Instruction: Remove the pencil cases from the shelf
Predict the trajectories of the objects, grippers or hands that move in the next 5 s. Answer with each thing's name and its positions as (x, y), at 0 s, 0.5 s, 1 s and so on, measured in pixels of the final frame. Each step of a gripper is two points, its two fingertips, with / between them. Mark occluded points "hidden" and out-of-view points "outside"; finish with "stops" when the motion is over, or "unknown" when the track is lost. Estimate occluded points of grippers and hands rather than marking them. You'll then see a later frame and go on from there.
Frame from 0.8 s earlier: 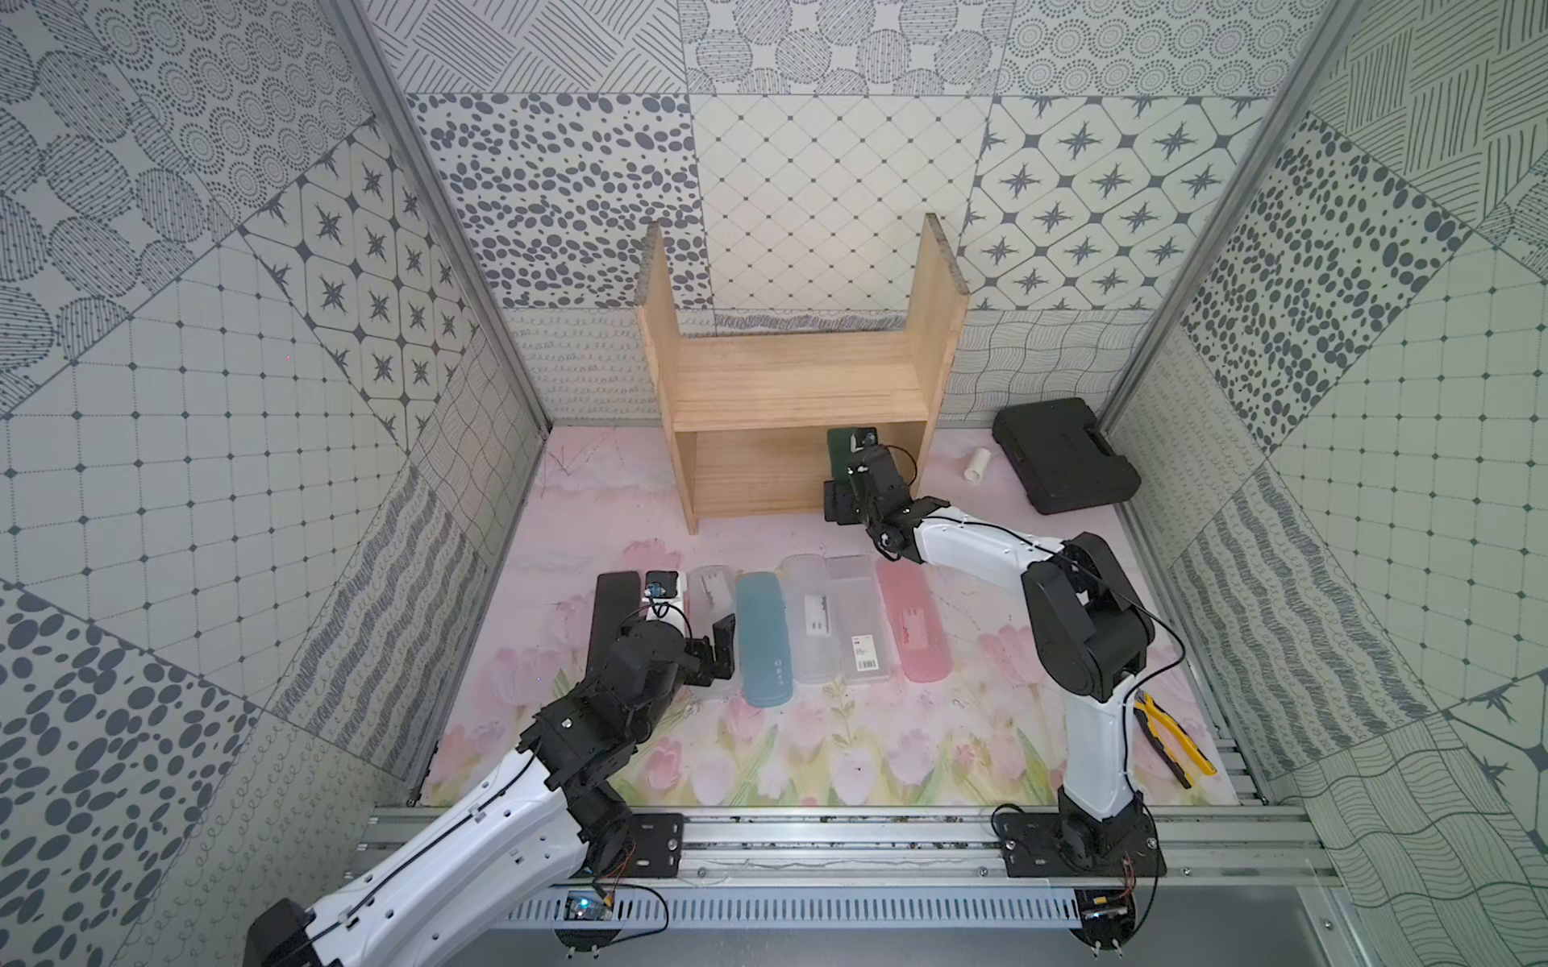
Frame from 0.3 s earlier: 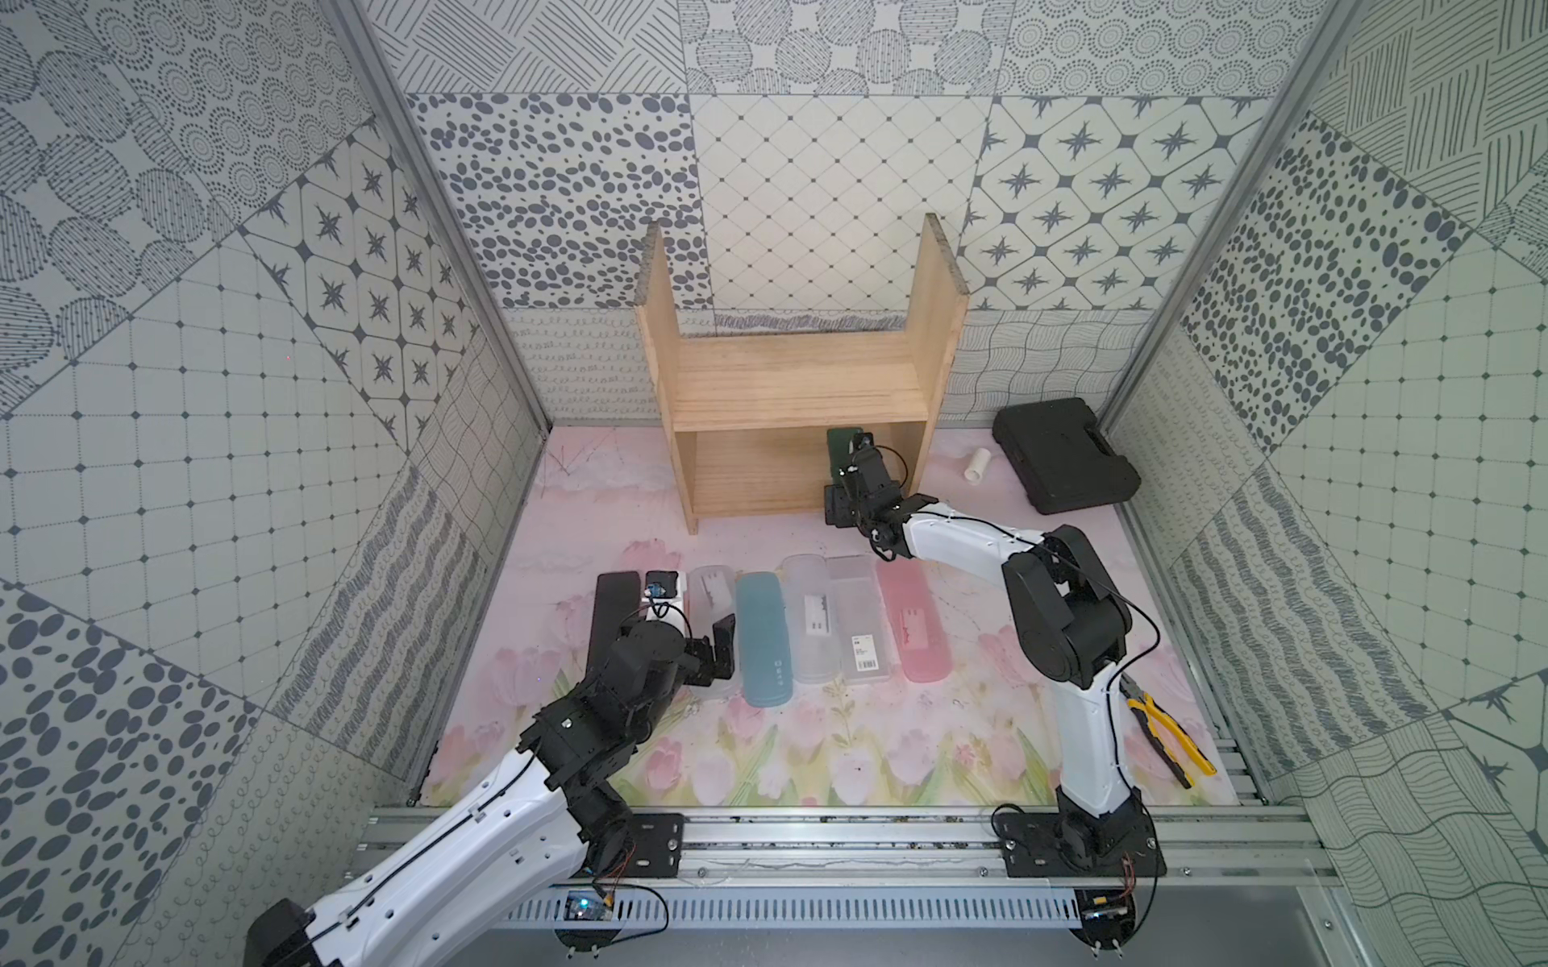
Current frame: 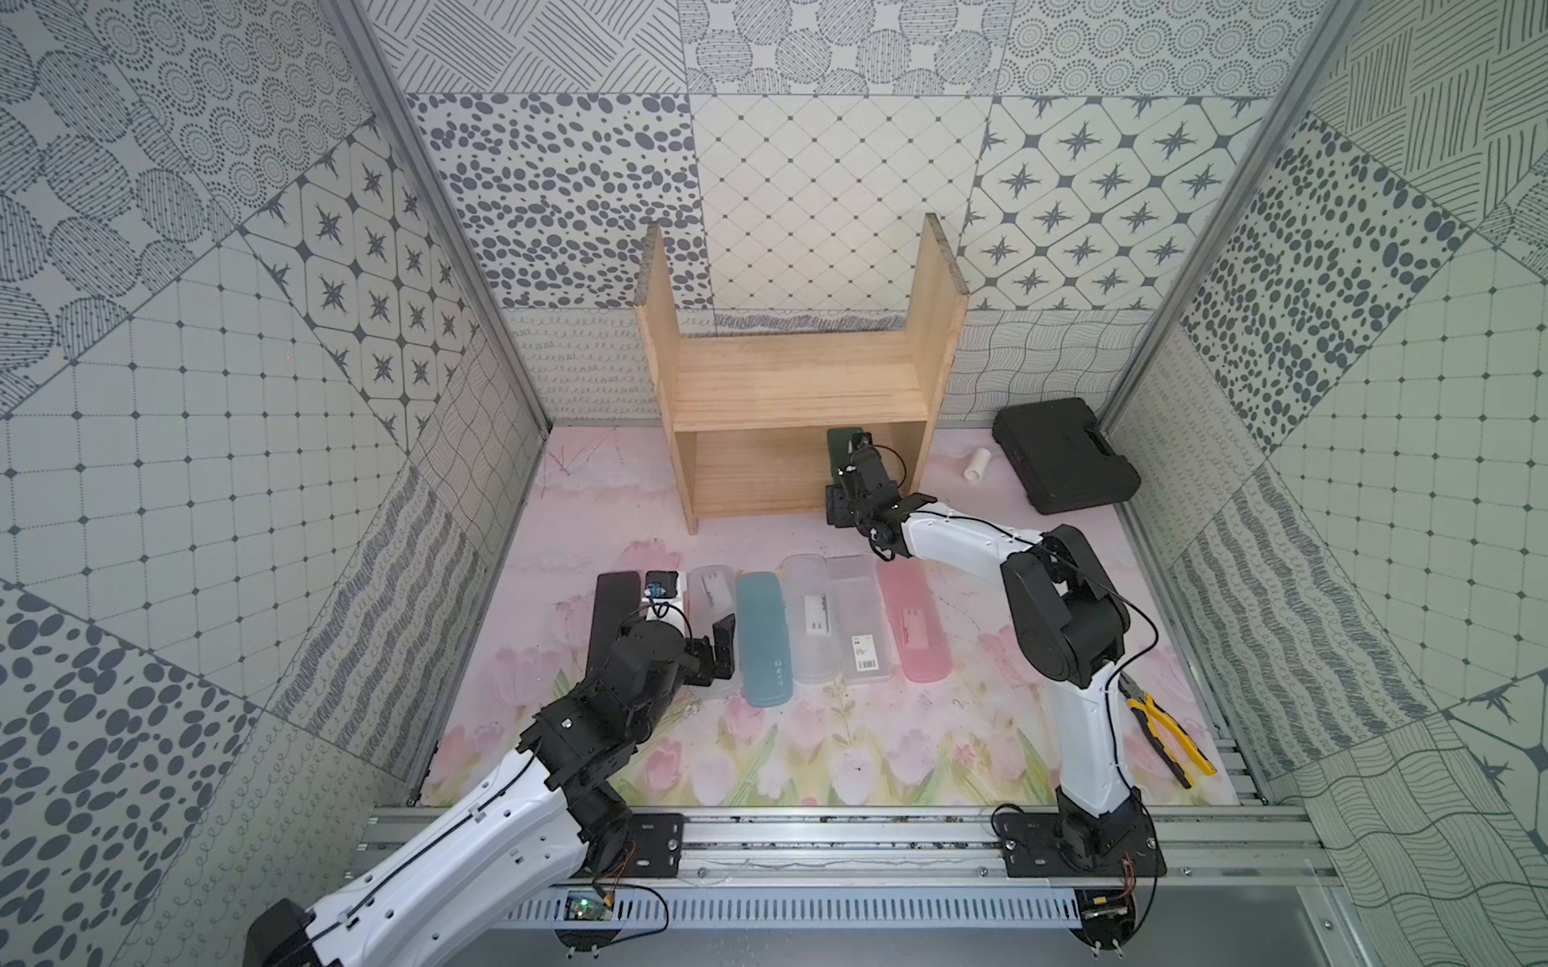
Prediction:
dark green pencil case: (851, 464) (863, 494) (904, 540) (944, 583) (968, 607) (971, 610) (972, 612) (972, 612) (968, 612) (958, 614) (945, 617)
robot's left gripper: (670, 609)/(731, 616) (670, 609)/(731, 616) (669, 608)/(731, 615) (668, 609)/(729, 615) (667, 609)/(728, 615) (667, 609)/(728, 615) (667, 609)/(729, 614) (656, 604)/(717, 600) (629, 606)/(683, 584) stops
robot's right gripper: (834, 496)/(874, 494) (845, 515)/(885, 512) (887, 568)/(929, 563) (938, 618)/(984, 615) (952, 625)/(997, 628) (950, 631)/(997, 637) (950, 625)/(1010, 636) (966, 572)/(1013, 599) (951, 577)/(990, 607) (933, 574)/(968, 603) (916, 578)/(952, 607)

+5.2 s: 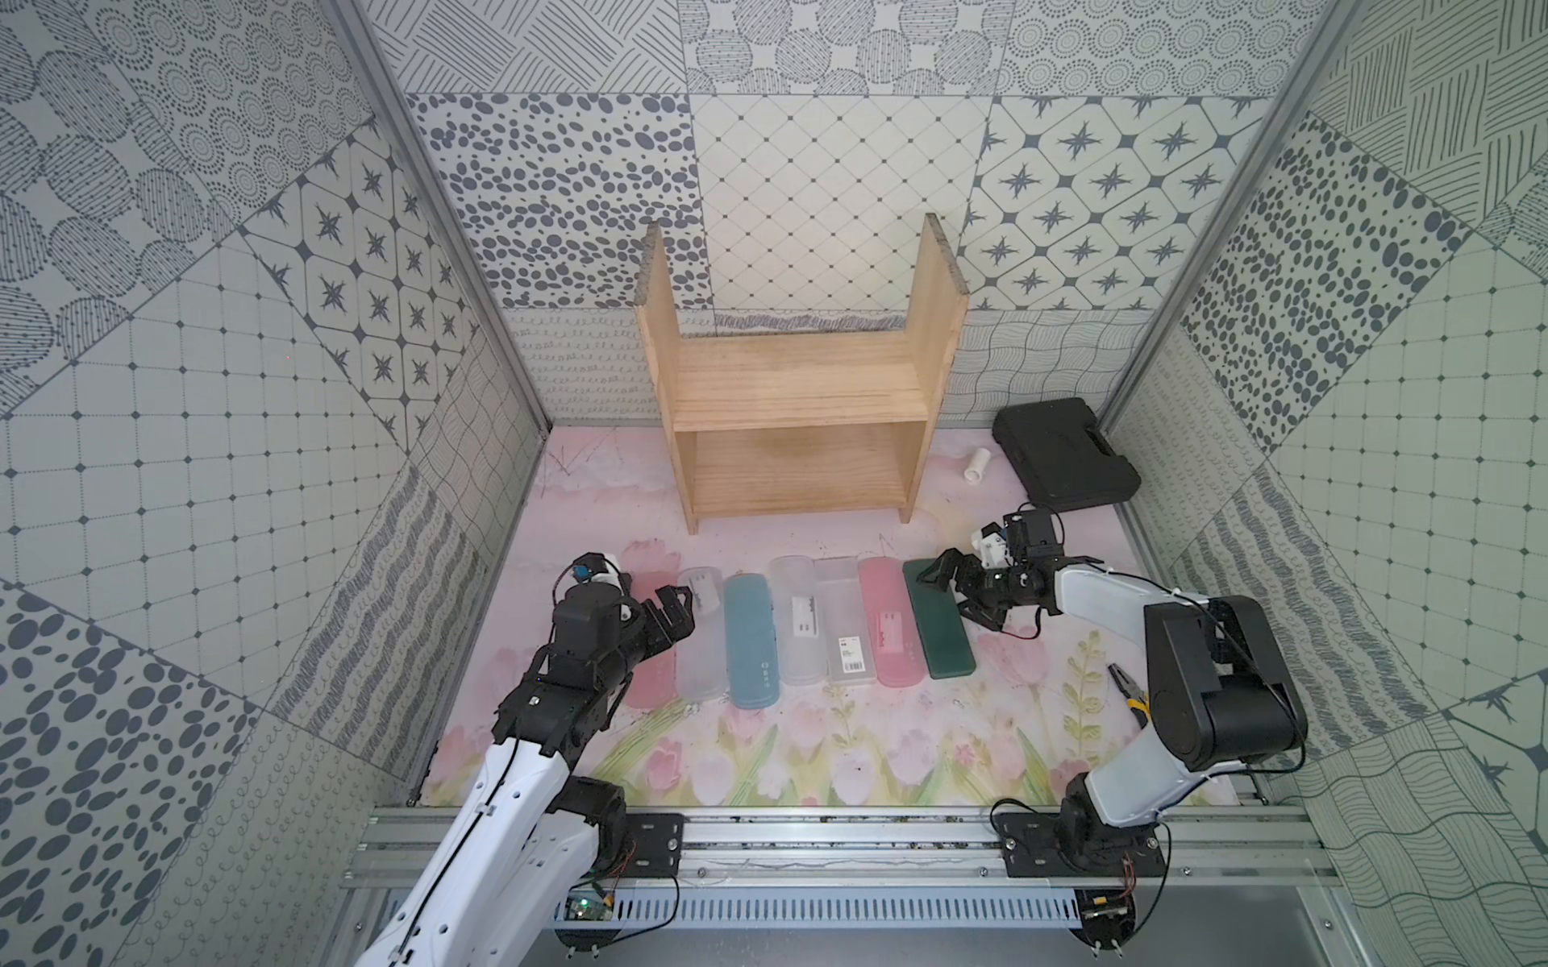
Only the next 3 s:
robot's left gripper: (637, 612)/(687, 590) (635, 611)/(686, 590) (620, 590)/(677, 577) (607, 560)/(669, 557) (630, 575)/(684, 576) (635, 561)/(688, 562) (634, 558)/(688, 558)
robot's right gripper: (916, 580)/(952, 610) (917, 583)/(955, 613) (952, 536)/(998, 551) (989, 534)/(1045, 542) (1001, 530)/(1058, 539) (998, 538)/(1056, 544) (988, 551)/(1043, 555)

